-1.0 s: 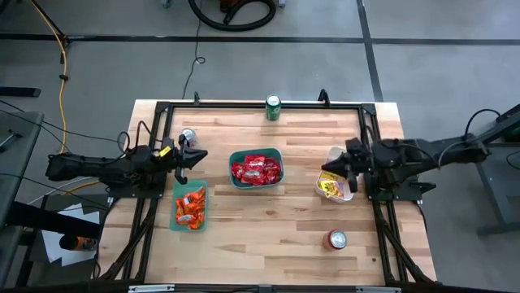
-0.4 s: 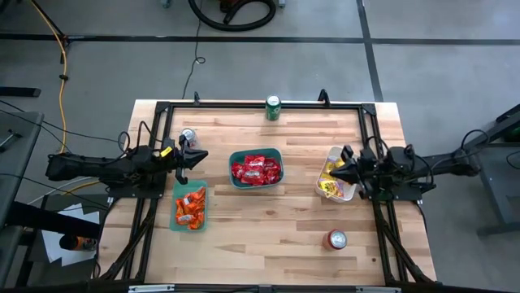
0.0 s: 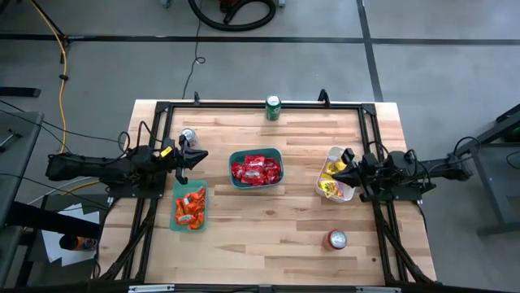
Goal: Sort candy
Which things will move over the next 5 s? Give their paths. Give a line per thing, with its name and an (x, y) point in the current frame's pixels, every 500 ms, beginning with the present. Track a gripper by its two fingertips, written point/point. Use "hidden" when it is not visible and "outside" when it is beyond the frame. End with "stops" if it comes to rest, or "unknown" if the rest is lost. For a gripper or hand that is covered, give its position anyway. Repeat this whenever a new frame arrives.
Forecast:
robot's left gripper: (208, 154)/(208, 154) (208, 154)/(208, 154) (208, 154)/(208, 154) (202, 151)/(202, 151) stops

